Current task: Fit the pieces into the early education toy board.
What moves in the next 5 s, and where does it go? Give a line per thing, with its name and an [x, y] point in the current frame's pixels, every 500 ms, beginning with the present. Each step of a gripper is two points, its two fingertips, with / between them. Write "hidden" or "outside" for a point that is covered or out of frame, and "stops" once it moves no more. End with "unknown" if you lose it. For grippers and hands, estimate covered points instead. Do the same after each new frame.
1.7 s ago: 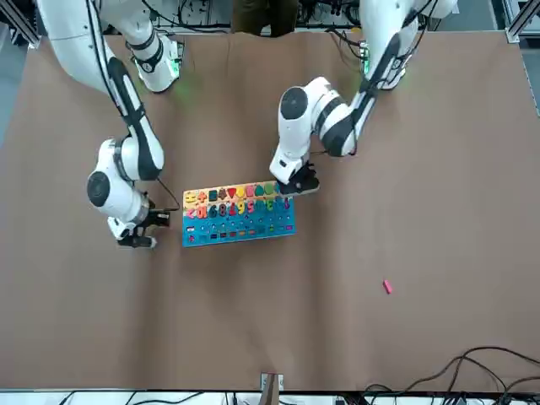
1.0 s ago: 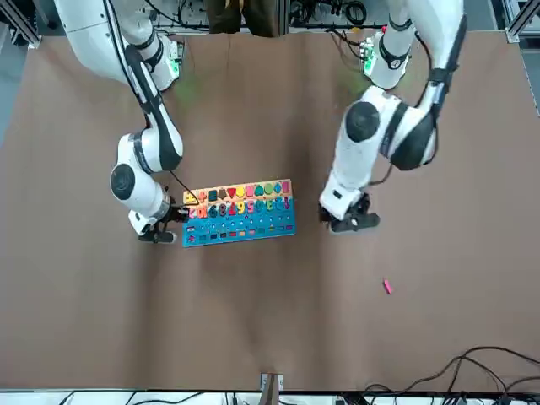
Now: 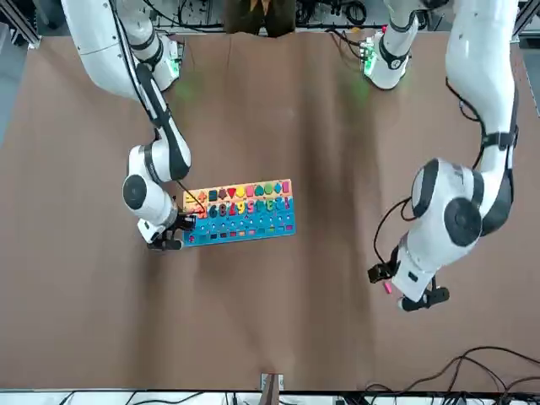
left gripper: [178, 232]/[186, 231] [181, 231]/[189, 230] [185, 230]/[193, 229] [184, 230]/[193, 229] [183, 230]/[194, 229] [180, 231]/[191, 231] [175, 234]/[187, 234] [148, 232]/[161, 233] [91, 220]/[106, 221] [58, 192]/[73, 194] [25, 163]/[41, 167]
right gripper: [398, 289]/[414, 283] [395, 291]/[411, 285] [392, 294]/[407, 288] [389, 294]/[404, 287] [387, 294]/[401, 286] [386, 293]/[399, 285] [385, 293]/[398, 285] stops

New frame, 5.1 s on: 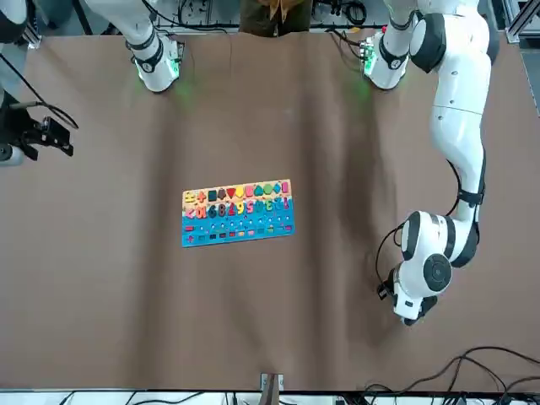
left gripper: [19, 158]/[35, 161] [23, 163]/[39, 165] [24, 165]/[40, 167] [20, 165]/[37, 168] [17, 165]/[33, 168] stops
right gripper: [384, 291]/[397, 281] [384, 291]/[397, 281] [384, 291]/[397, 281] [383, 291]/[396, 281] [382, 291]/[394, 282] [382, 291]/[393, 283] [383, 290]/[392, 284] [384, 289]/[391, 285] [385, 289]/[391, 285] [385, 289]/[391, 285] [380, 281]/[386, 278]

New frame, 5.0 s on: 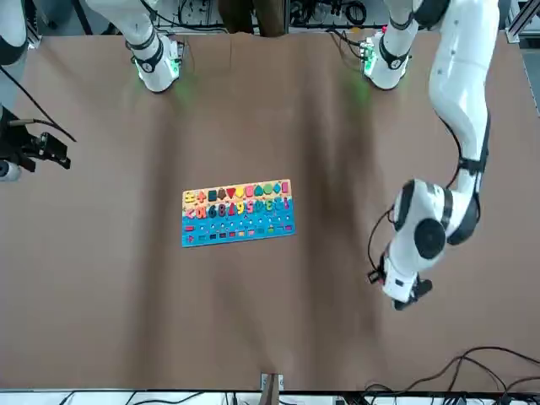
right gripper: [380, 281]/[386, 278] [342, 251]/[348, 248] [308, 224]/[314, 221] [295, 211]/[301, 209] [288, 204]/[294, 202] [287, 206]/[293, 204] [286, 206]/[292, 205] [285, 205]/[291, 204] stops

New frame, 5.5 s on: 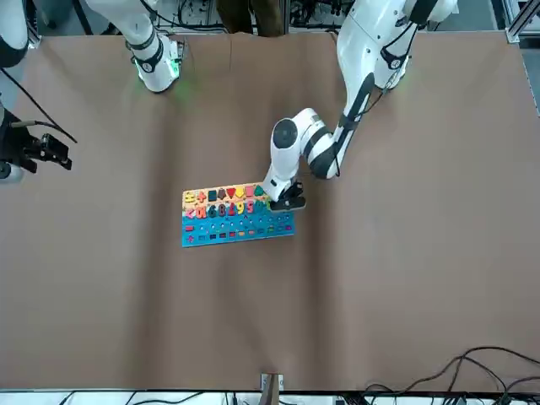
right gripper: [282, 204]/[288, 203] [282, 204]/[288, 203] [282, 204]/[288, 203] [282, 203]/[288, 202] [282, 203]/[288, 202] [282, 203]/[288, 202] [282, 203]/[288, 202] [281, 203]/[288, 202] [281, 204]/[291, 203] [285, 206]/[296, 206] [289, 209]/[302, 208]

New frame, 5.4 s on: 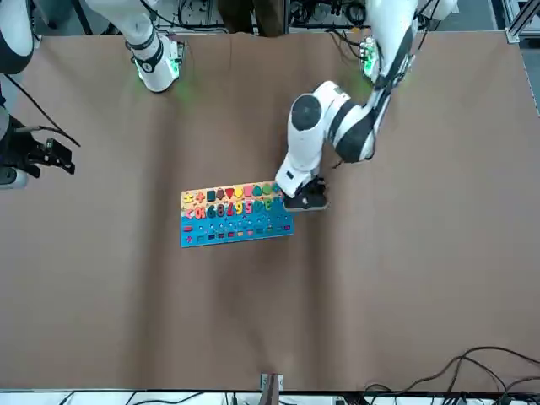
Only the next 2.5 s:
left gripper: [22, 175]/[38, 177] [39, 197]/[56, 196] [41, 203]/[58, 202] [35, 197]/[51, 194] [31, 191]/[48, 187] [30, 191]/[47, 187]
right gripper: [293, 211]/[307, 210] [353, 217]/[370, 217] [420, 211]/[440, 212] [471, 183]/[494, 184] [488, 154]/[511, 156] [491, 155]/[514, 158]

